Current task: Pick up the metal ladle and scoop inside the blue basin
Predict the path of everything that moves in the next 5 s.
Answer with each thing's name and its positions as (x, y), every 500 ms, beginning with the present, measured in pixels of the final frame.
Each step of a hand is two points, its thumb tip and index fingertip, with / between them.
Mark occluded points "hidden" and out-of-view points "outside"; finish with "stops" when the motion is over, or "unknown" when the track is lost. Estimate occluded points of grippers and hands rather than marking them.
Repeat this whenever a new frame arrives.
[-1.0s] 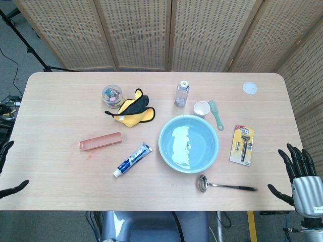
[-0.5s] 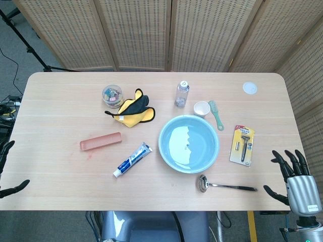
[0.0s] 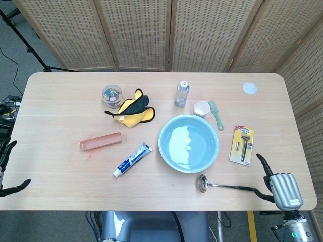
right robot hand: (253, 189)/(257, 154) (250, 195)/(250, 166) (245, 196)/(245, 181) (240, 191)/(240, 182) (238, 192)/(237, 183) (238, 191)/(238, 183) (240, 191)/(240, 184) (241, 190)/(241, 185) (241, 188)/(241, 184) (242, 186)/(241, 182) (246, 187)/(245, 183)

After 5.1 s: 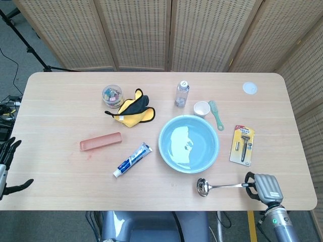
metal ladle with black handle: (227, 186) (228, 183) (216, 172) (202, 148) (197, 132) (201, 126) (210, 126) (212, 134) (211, 143) (209, 145) (204, 140)
right robot hand: (246, 187)/(246, 183) (248, 185)/(247, 180) (237, 169)/(236, 165) (223, 145)/(222, 141) (216, 130)/(215, 126) (215, 125)/(214, 121) (217, 126)/(216, 120) (220, 133)/(219, 128) (220, 142)/(218, 137) (221, 142)/(220, 137) (220, 137)/(218, 132)

